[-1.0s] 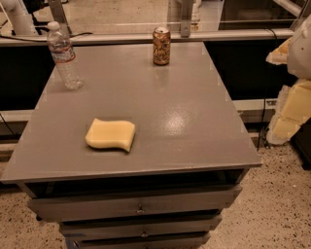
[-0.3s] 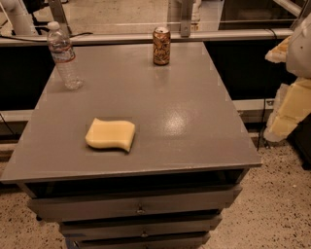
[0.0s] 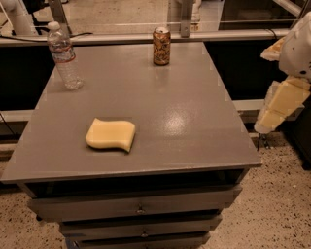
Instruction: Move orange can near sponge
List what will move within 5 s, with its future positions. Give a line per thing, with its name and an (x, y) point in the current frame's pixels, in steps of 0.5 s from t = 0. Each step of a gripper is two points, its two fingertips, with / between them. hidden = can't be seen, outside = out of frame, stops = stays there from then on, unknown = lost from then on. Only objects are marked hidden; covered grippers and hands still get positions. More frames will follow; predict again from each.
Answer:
robot gripper: (259, 128)/(262, 55) (233, 110)/(247, 53) (207, 93)/(230, 52) (185, 76)/(211, 45) (177, 70)/(203, 43) (174, 71)/(202, 43) (166, 68)/(196, 40) (158, 63)/(188, 38) (151, 59)/(179, 36) (152, 53)/(168, 39) (152, 54)/(163, 43)

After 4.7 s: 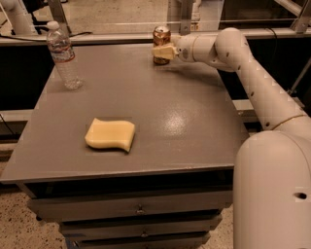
orange soda can: (162, 45) (162, 49) (162, 53) (163, 59) (165, 72) (166, 84) (161, 93) (154, 99) (150, 102) stops
robot gripper: (153, 52)/(164, 40) (152, 55)/(162, 44) (152, 58)/(161, 48) (153, 64)/(161, 54) (154, 77)/(162, 66) (154, 90)/(162, 78) (148, 99)/(157, 86) (141, 106)/(150, 92) (137, 108)/(147, 94) (135, 109)/(145, 95) (145, 112)/(161, 91)

